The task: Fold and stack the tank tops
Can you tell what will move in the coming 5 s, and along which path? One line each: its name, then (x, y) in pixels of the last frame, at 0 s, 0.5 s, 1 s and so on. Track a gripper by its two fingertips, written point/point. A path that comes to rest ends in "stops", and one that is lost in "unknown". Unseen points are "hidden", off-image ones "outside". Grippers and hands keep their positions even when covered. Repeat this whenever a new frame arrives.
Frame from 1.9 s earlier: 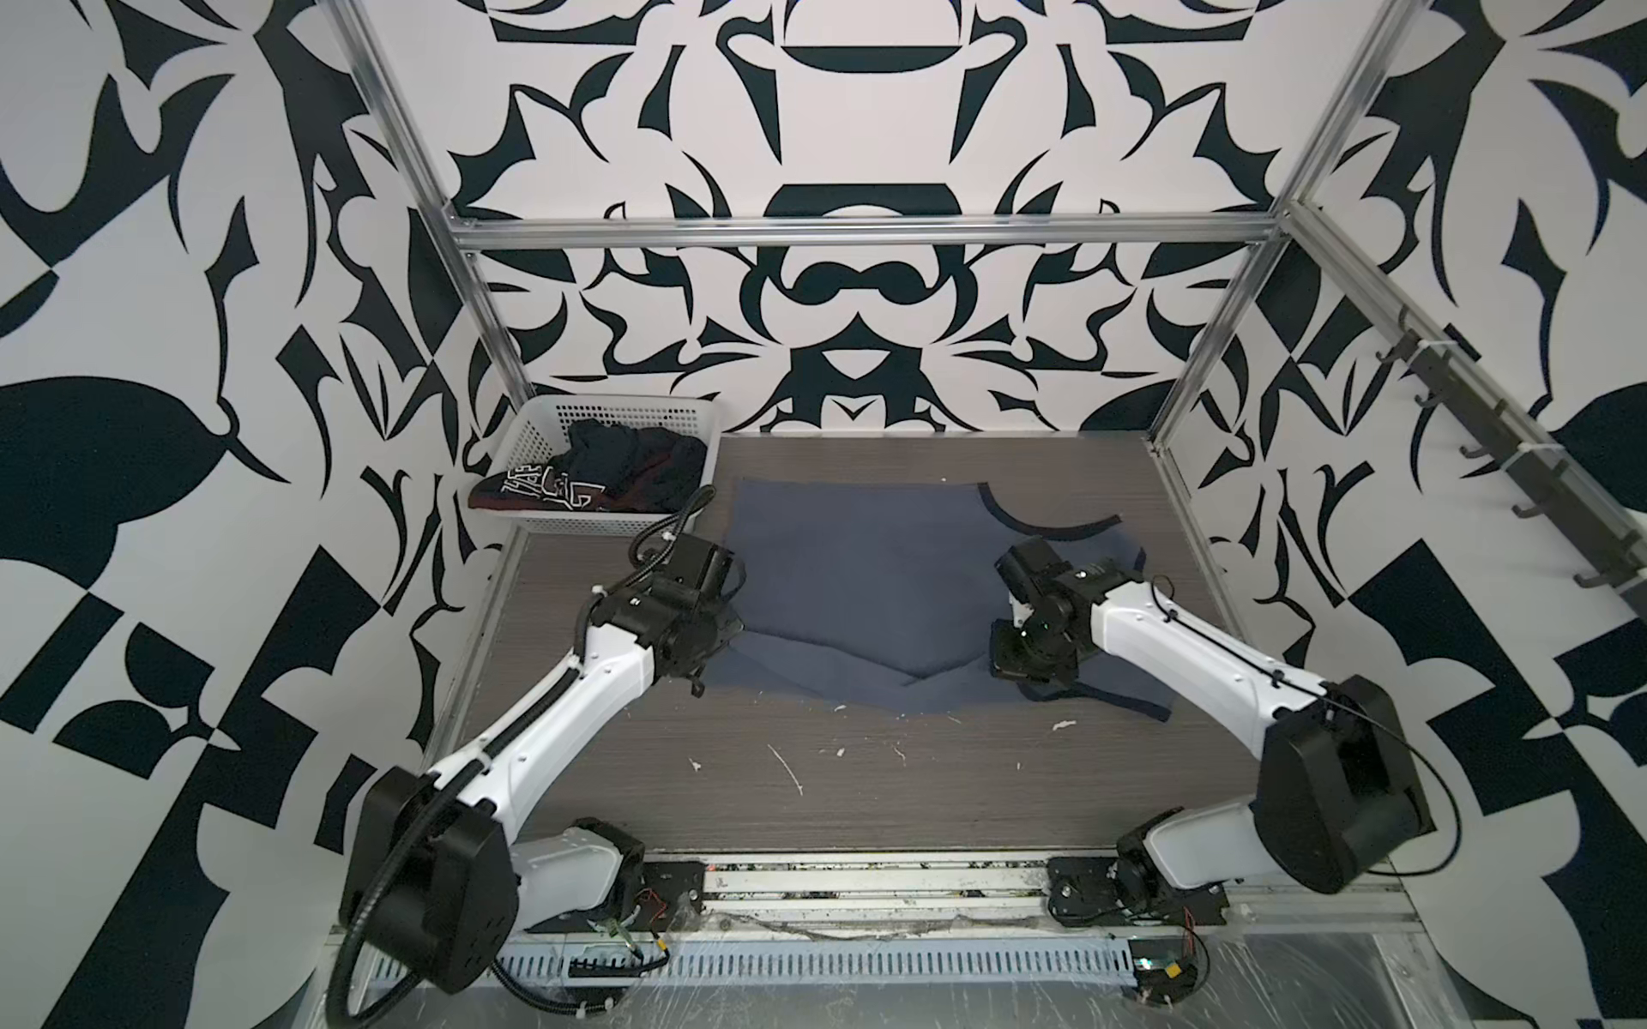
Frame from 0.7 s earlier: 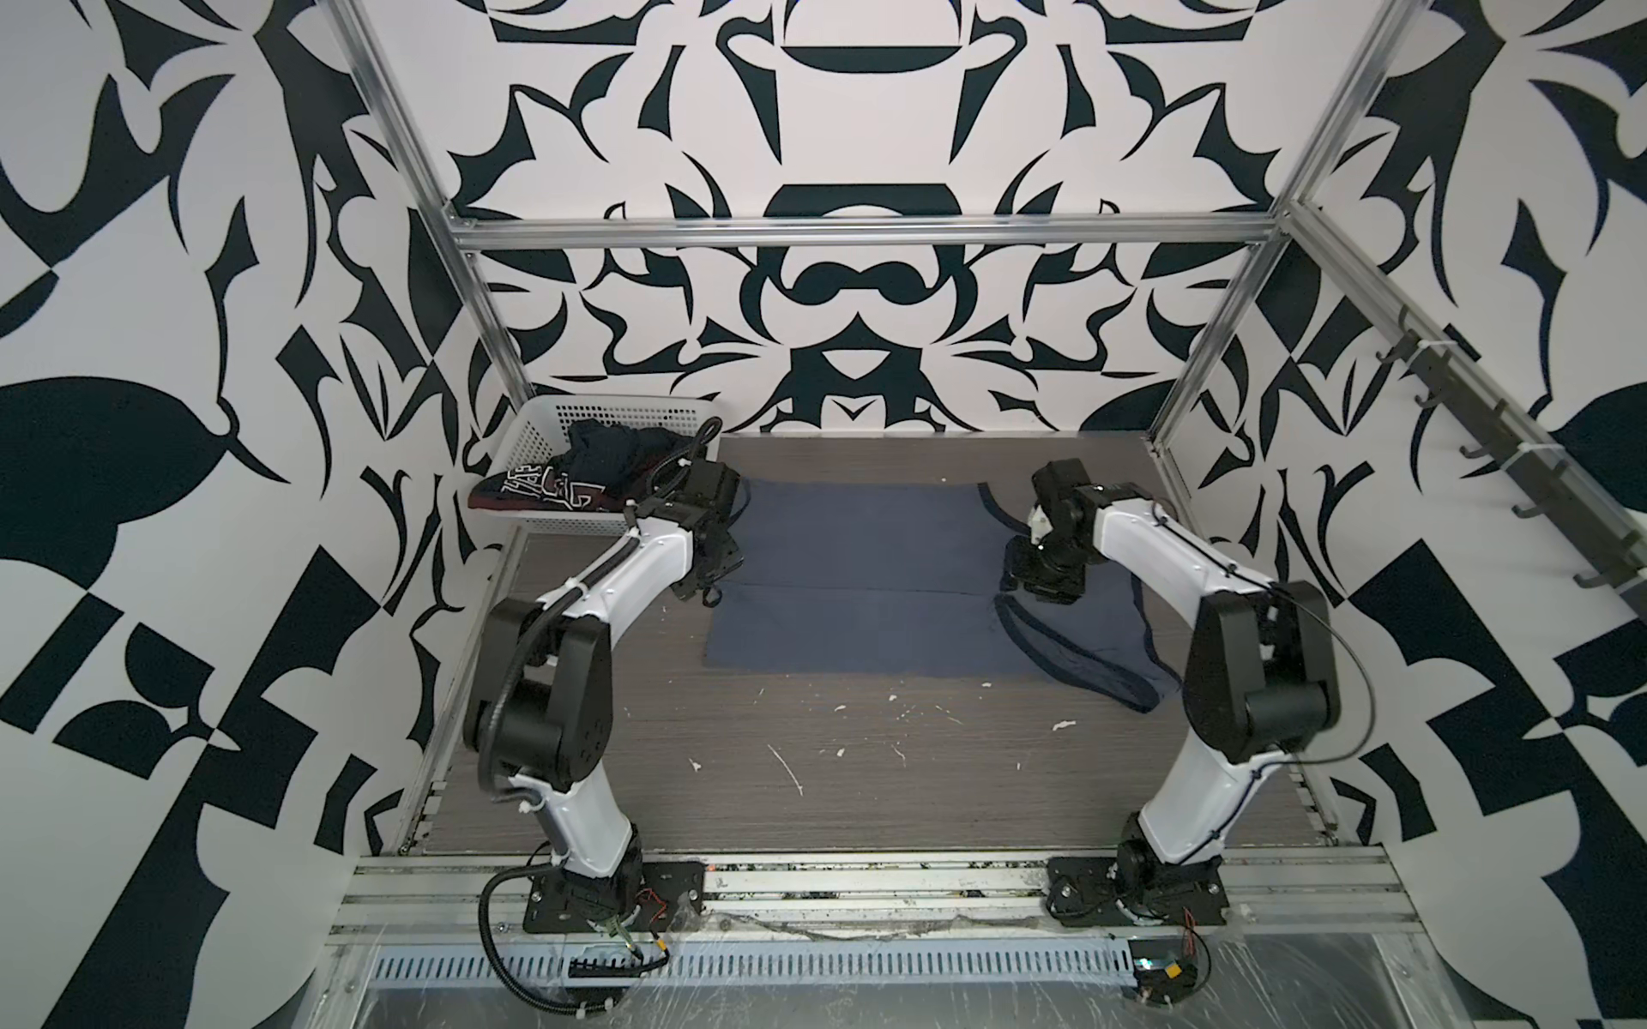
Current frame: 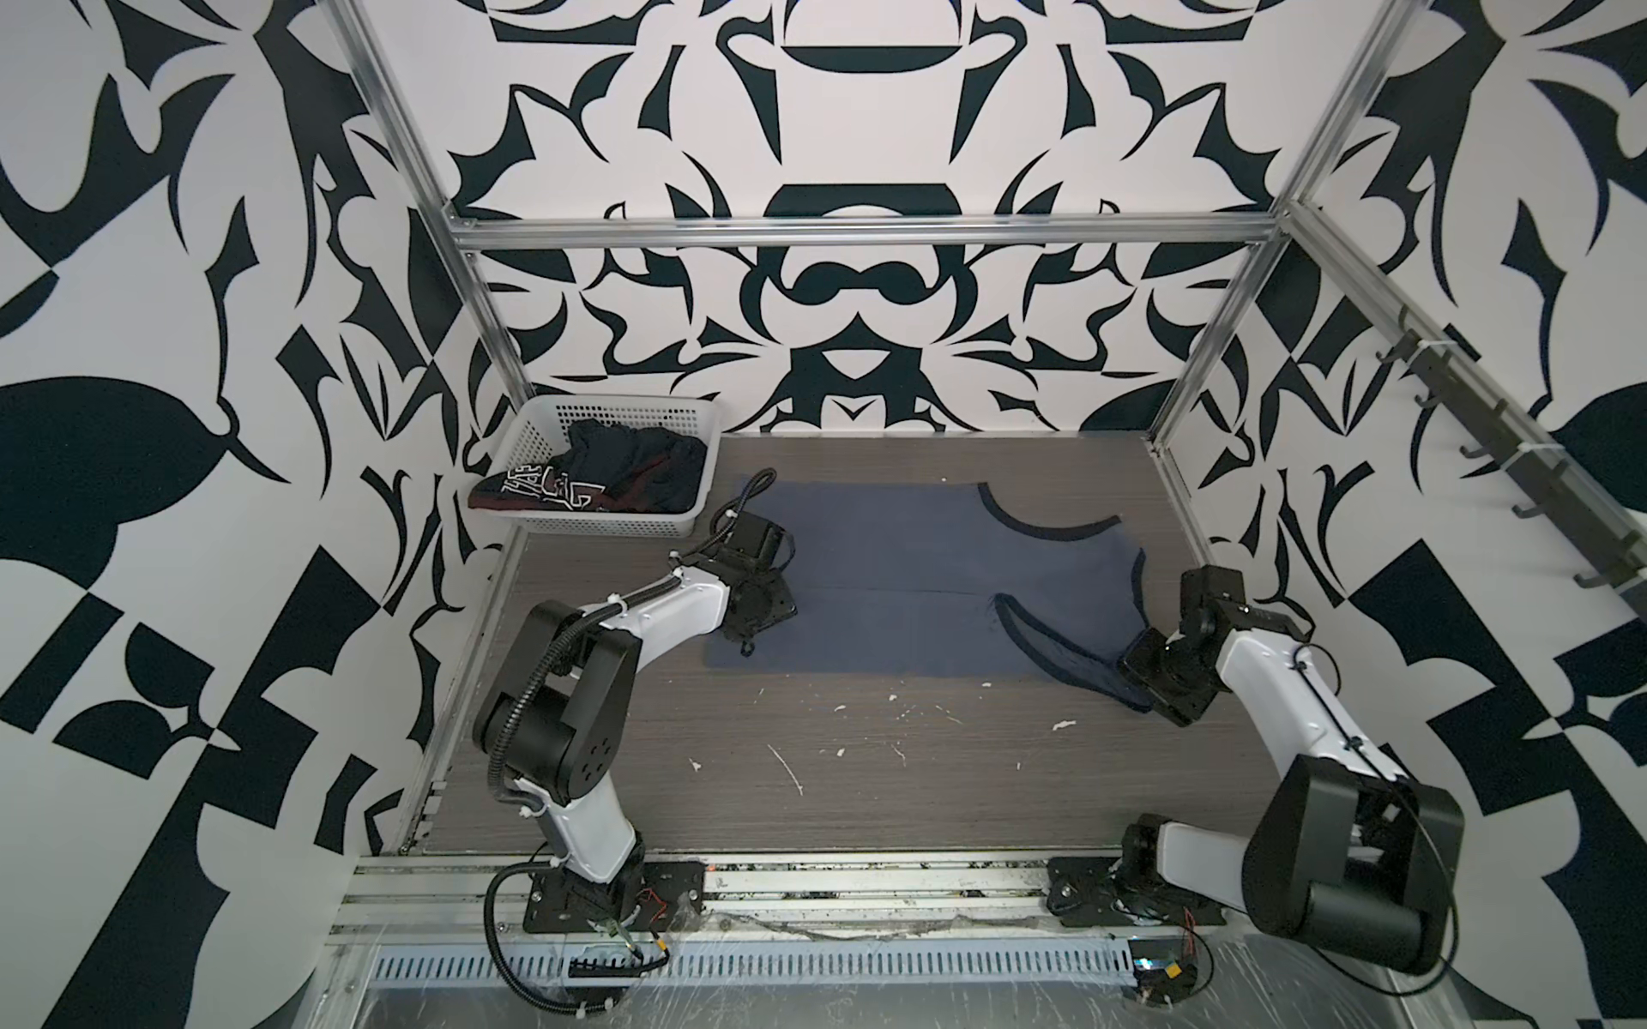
robot's right gripper: (1119, 673)/(1153, 703) (1123, 699)/(1158, 729) (1137, 654)/(1168, 678) (1145, 656)/(1158, 665) (1161, 649)/(1162, 650) (1157, 642)/(1170, 648) (1150, 601)/(1214, 632) (1143, 621)/(1203, 651) (1068, 601)/(1114, 625) (1102, 618)/(1143, 649) (1122, 641)/(1163, 678)

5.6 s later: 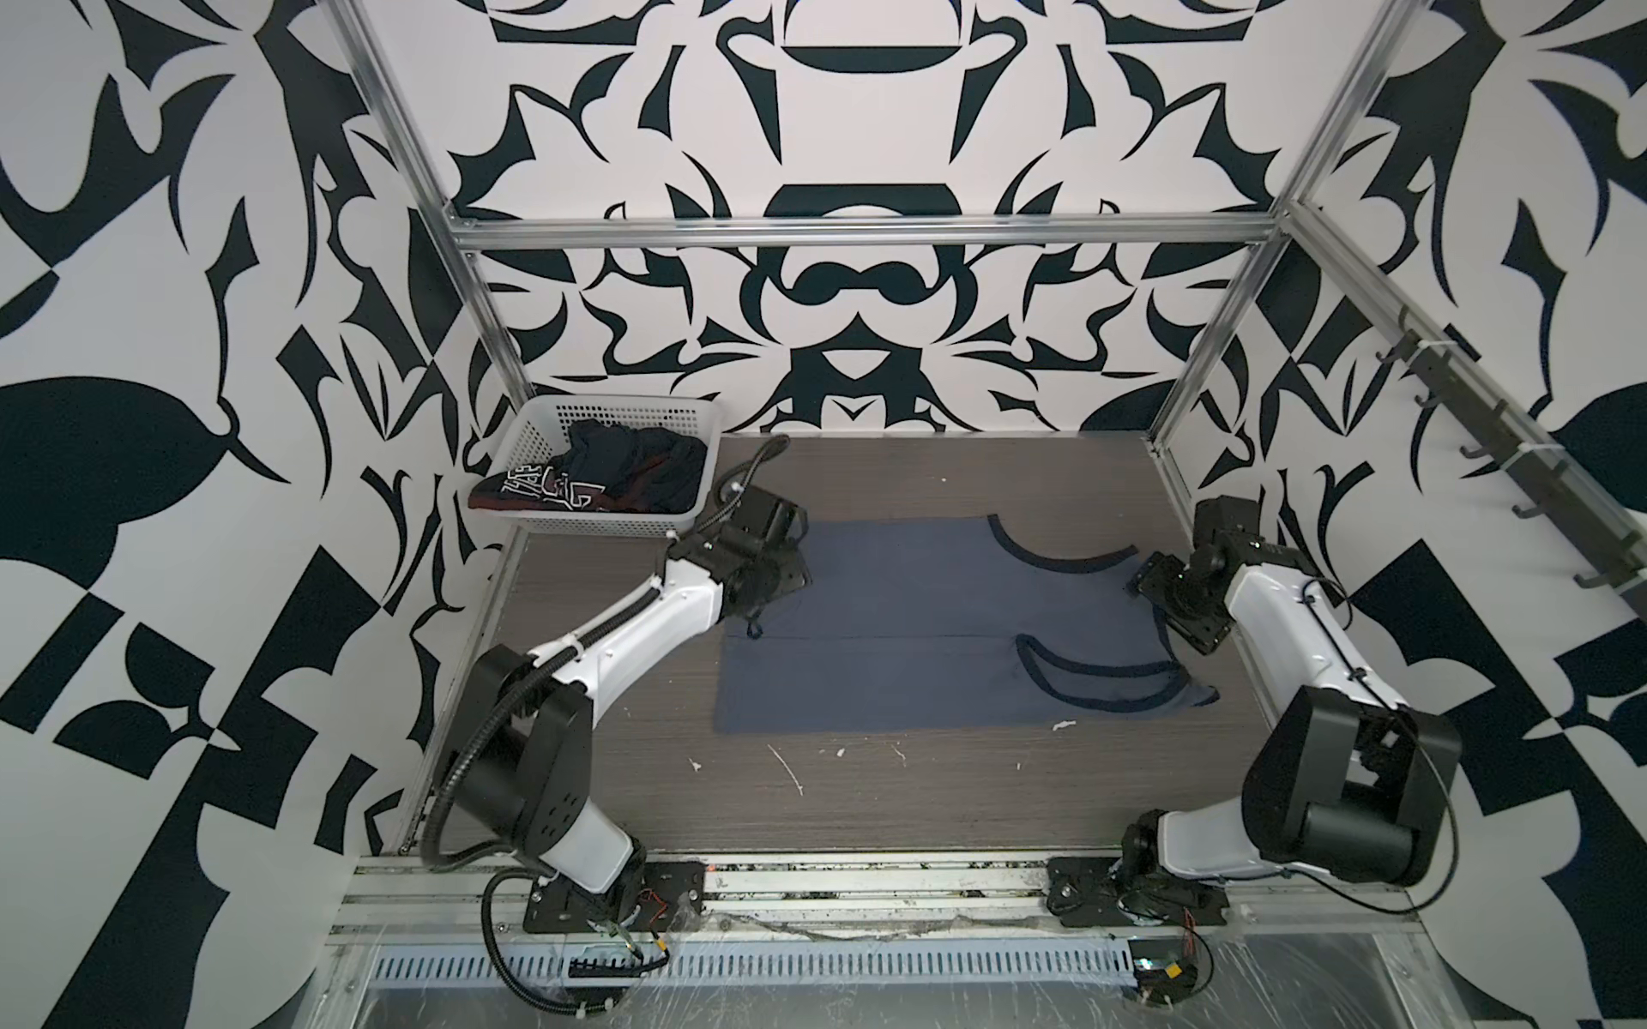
robot's left gripper: (753, 589)/(794, 571) (726, 534)/(759, 523) (725, 519)/(750, 511) (732, 523)/(745, 519) (740, 520)/(742, 520) (745, 519)/(745, 519) (745, 518)/(745, 518) (744, 514)/(744, 514) (731, 517)/(731, 517) (736, 551)/(736, 551) (730, 599)/(730, 599)
robot's right gripper: (1135, 594)/(1181, 632) (1039, 530)/(1075, 552) (1017, 512)/(1049, 530) (996, 515)/(1028, 530) (987, 511)/(1016, 526) (975, 506)/(1002, 519) (981, 512)/(993, 517) (988, 519)/(989, 519) (1006, 514)/(1007, 514) (1020, 564)/(1020, 564) (1032, 608)/(1032, 608)

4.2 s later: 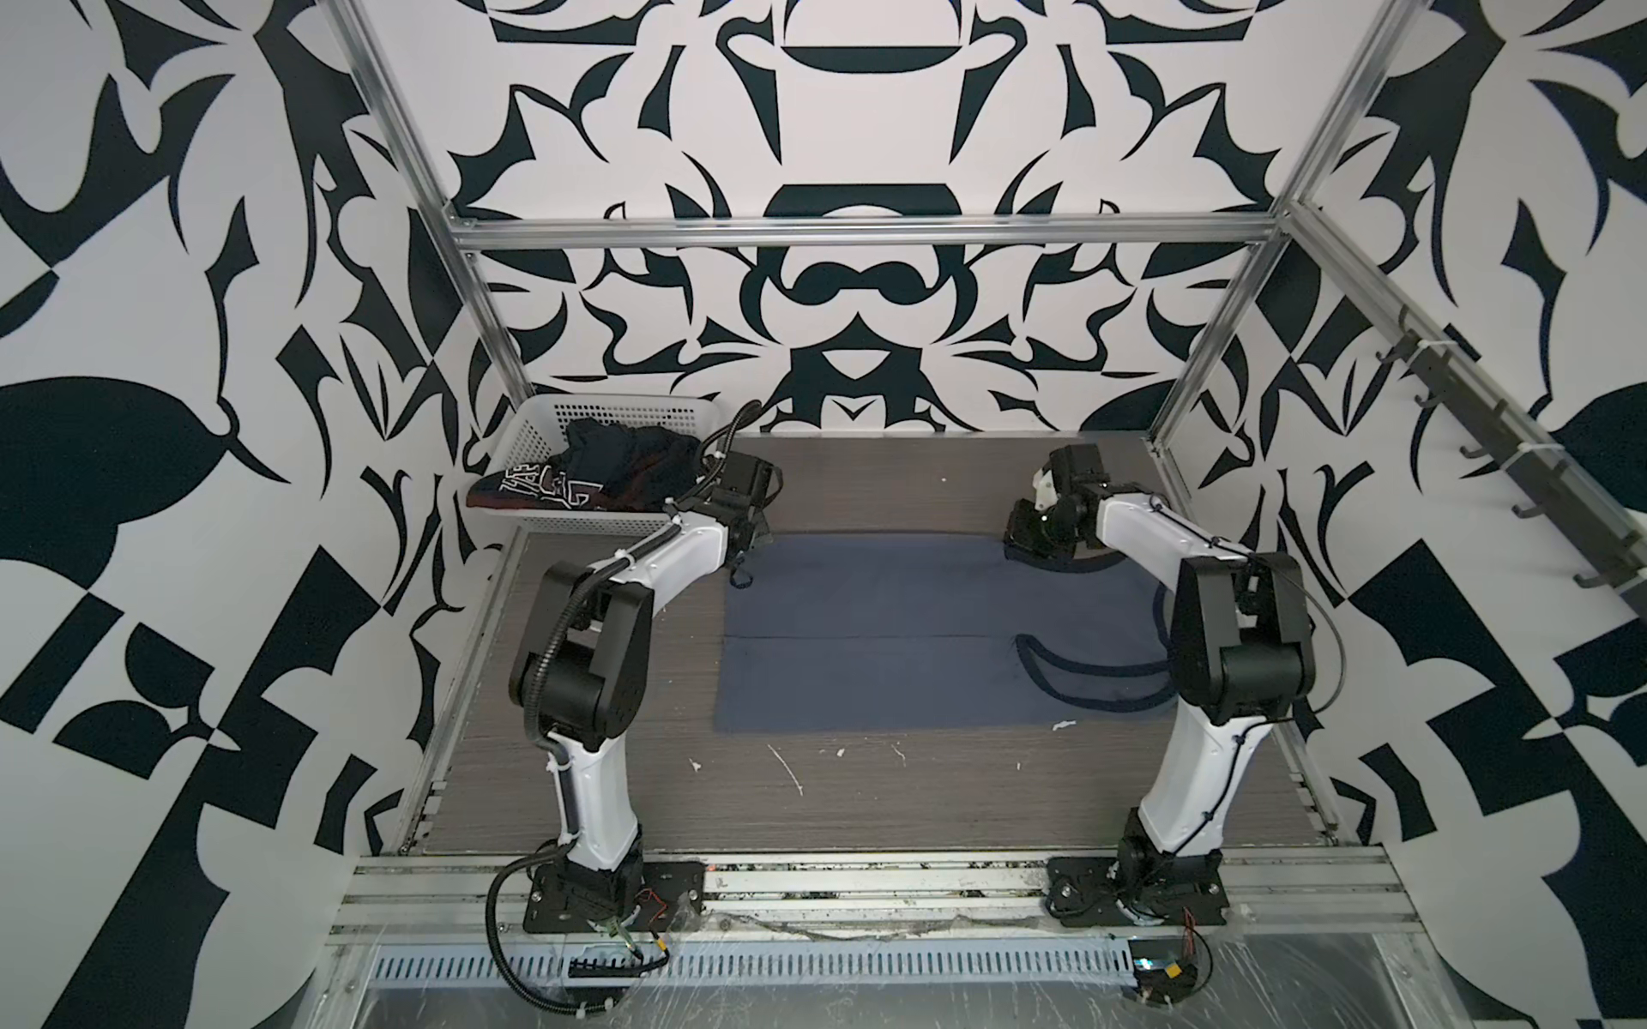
blue-grey tank top: (939, 633) (944, 644) (944, 650) (944, 651) (944, 651) (936, 653) (929, 654) (926, 656) stops
robot's left gripper: (730, 532)/(730, 532) (738, 575)/(738, 575) (730, 603)/(730, 603) (704, 614)/(727, 606) (747, 574)/(782, 564) (725, 594)/(758, 577) (710, 613)/(744, 594) (704, 621)/(739, 600) (701, 622)/(736, 600) stops
robot's right gripper: (1012, 541)/(1013, 541) (1027, 584)/(1028, 584) (1033, 616)/(1034, 616) (1030, 620)/(1050, 630) (1006, 575)/(1031, 588) (1002, 587)/(1025, 601) (1081, 539)/(1108, 562) (1082, 541)/(1108, 565) (1079, 536)/(1104, 560) (1093, 553)/(1098, 558) (1109, 545)/(1109, 545)

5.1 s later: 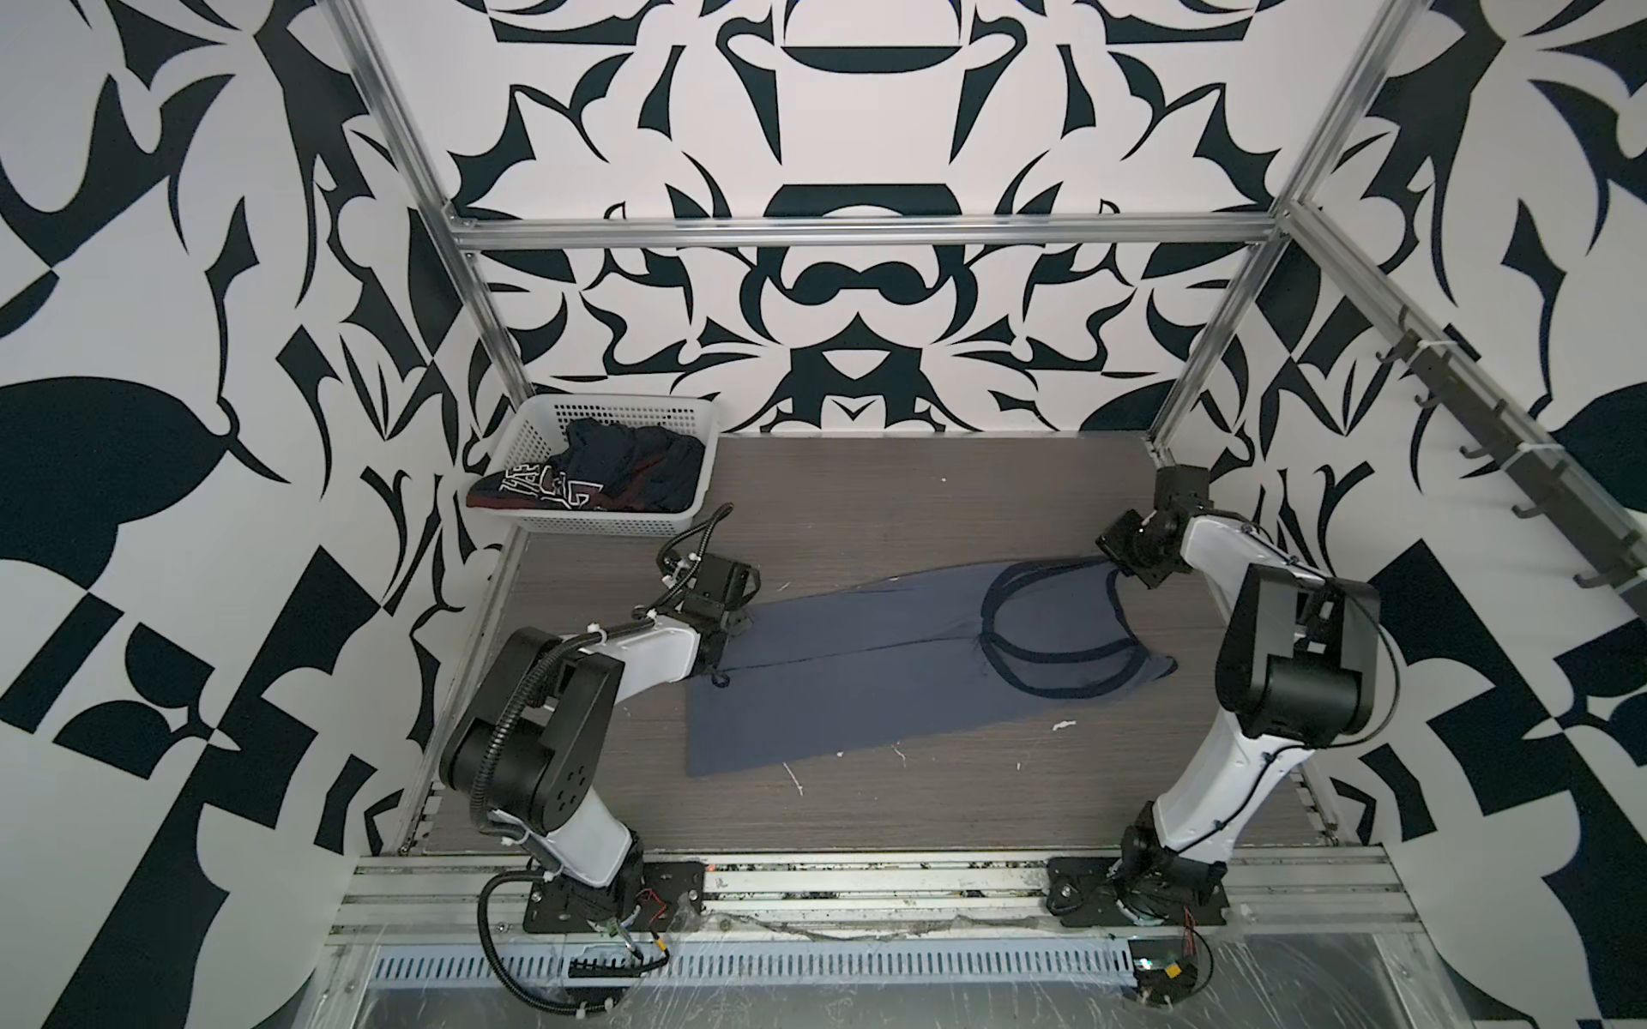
robot's left gripper: (692, 631)/(728, 608) (692, 632)/(728, 609) (704, 634)/(749, 617) (915, 574)/(961, 585) (965, 594)/(998, 608) (971, 620)/(992, 631) (973, 633)/(983, 638) (961, 636)/(994, 653) (933, 603)/(976, 618) (839, 629)/(881, 635) (807, 635)/(851, 633)
robot's right gripper: (1113, 555)/(1113, 555) (1121, 573)/(1121, 573) (1110, 576)/(1110, 577) (1107, 575)/(1108, 575) (1108, 575)/(1108, 575) (1106, 575)/(1106, 575) (1112, 575)/(1112, 575) (1106, 562)/(1115, 576) (1117, 543)/(1135, 566) (1066, 557)/(1083, 576) (1034, 516)/(1051, 533)

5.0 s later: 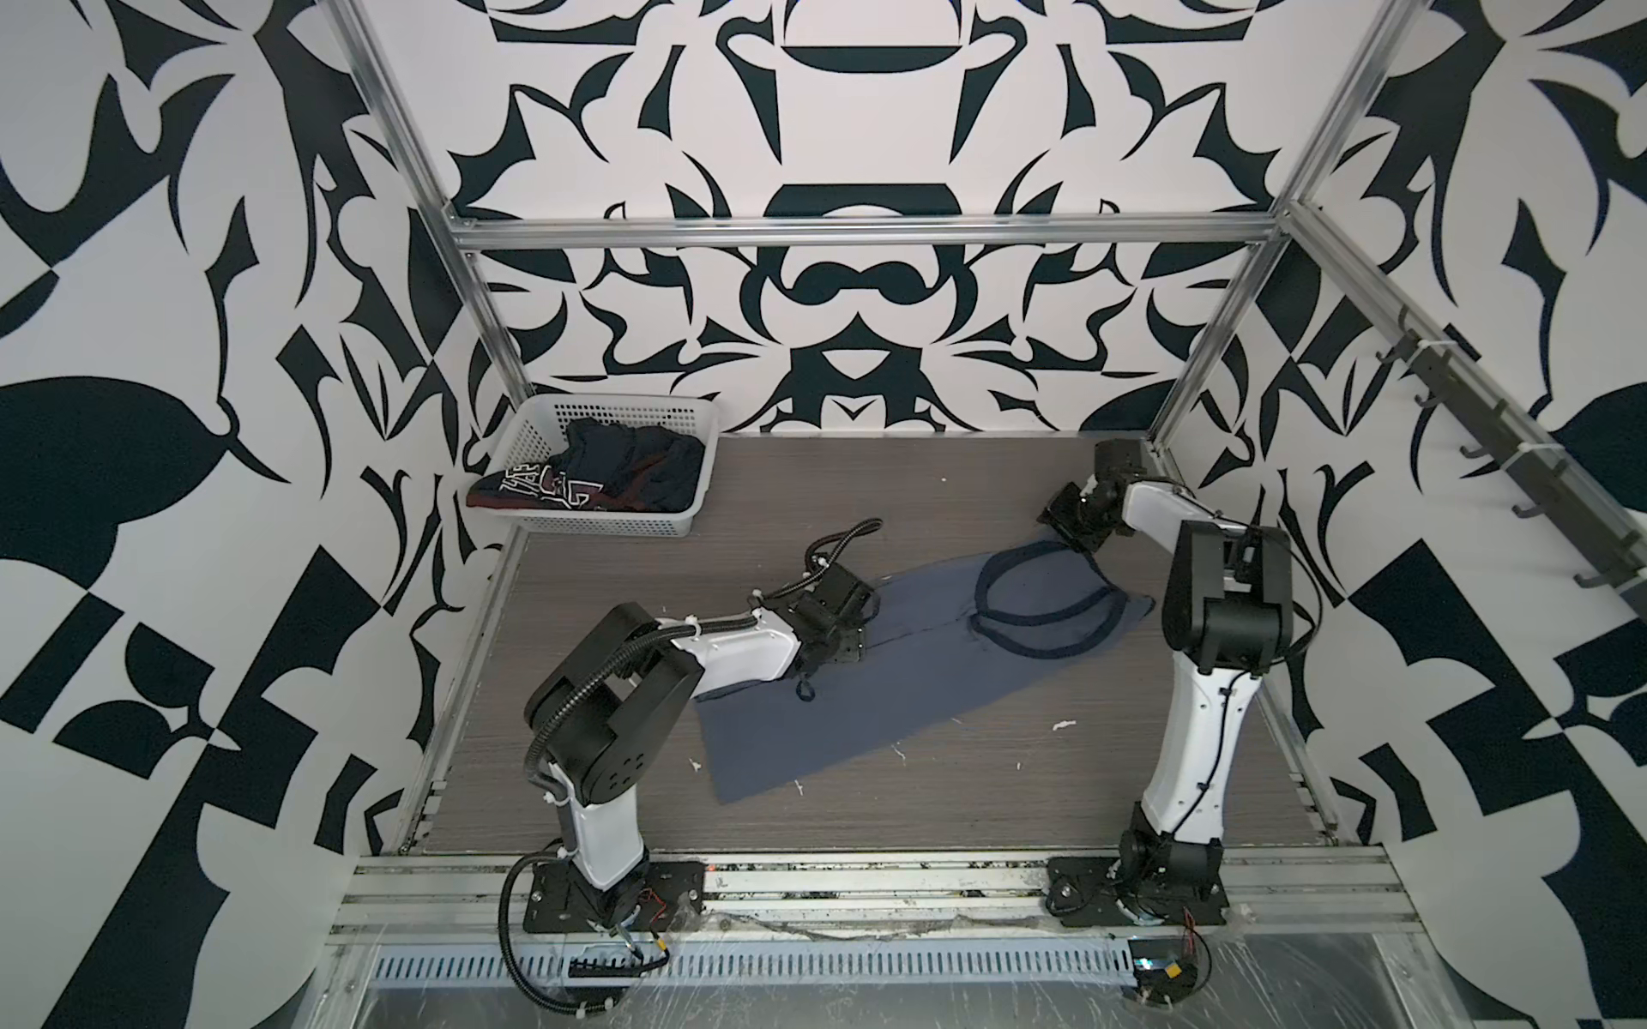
robot's left gripper: (807, 635)/(851, 633) (801, 651)/(852, 647) (744, 653)/(797, 647) (747, 684)/(799, 681) (805, 736)/(861, 739) (868, 745)/(926, 751) (783, 727)/(844, 718) (773, 783)/(822, 774) (782, 803)/(823, 794) (807, 817)/(827, 814) (842, 796)/(843, 796)
robot's right gripper: (1039, 521)/(1056, 538) (983, 480)/(1006, 497) (1003, 527)/(1041, 547) (995, 567)/(1032, 583) (953, 514)/(987, 525) (886, 493)/(919, 503) (935, 513)/(972, 523) (970, 711)/(1005, 721) (971, 802)/(1001, 814) (971, 812)/(989, 821) (974, 806)/(975, 807)

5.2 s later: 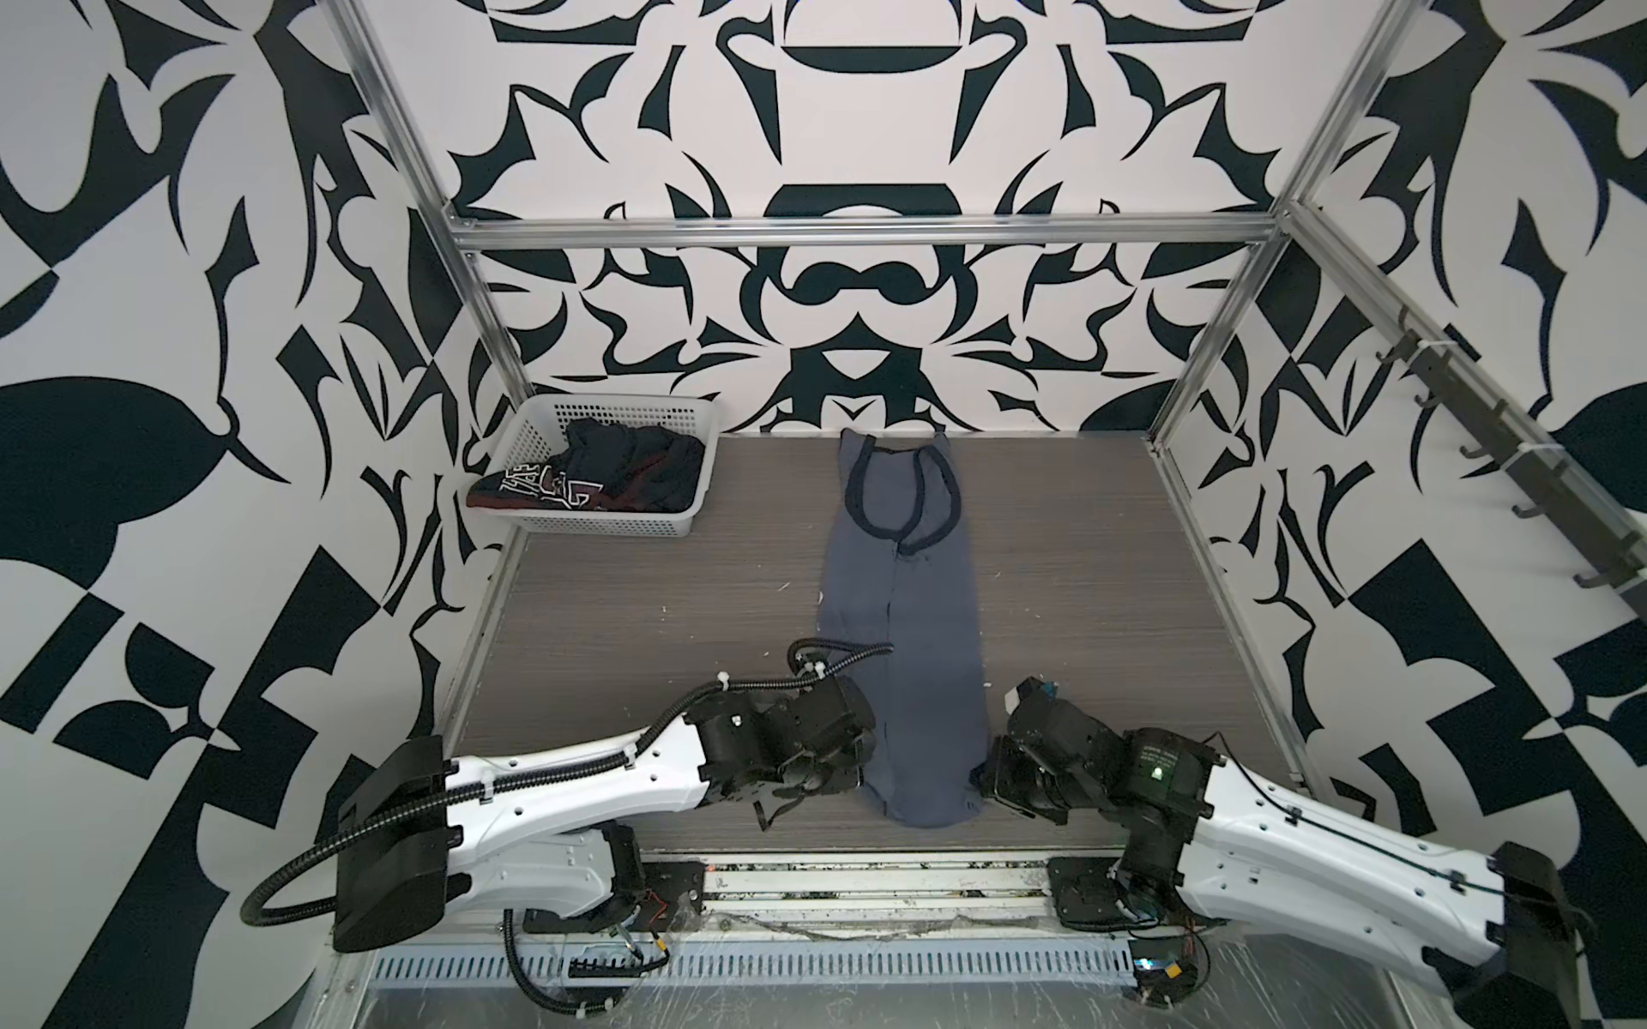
blue-grey tank top: (901, 635) (903, 575) (903, 559) (905, 549) (906, 545) (906, 545) (906, 545) (906, 545) (908, 554) (909, 570) (905, 581)
robot's left gripper: (849, 760)/(851, 760) (852, 618)/(853, 617) (855, 544)/(856, 543) (856, 532)/(859, 532) (824, 528)/(860, 517) (808, 592)/(850, 581) (816, 633)/(856, 622) (833, 637)/(854, 630) (848, 635)/(849, 635) (858, 678)/(859, 677) (860, 649)/(861, 649)
robot's right gripper: (973, 783)/(974, 783) (987, 628)/(987, 628) (971, 557)/(972, 557) (970, 547)/(971, 547) (964, 523)/(994, 534) (938, 570)/(971, 577) (974, 637)/(1003, 652) (975, 640)/(987, 648) (983, 643)/(983, 644) (1007, 658)/(1007, 658) (1011, 636)/(1011, 636)

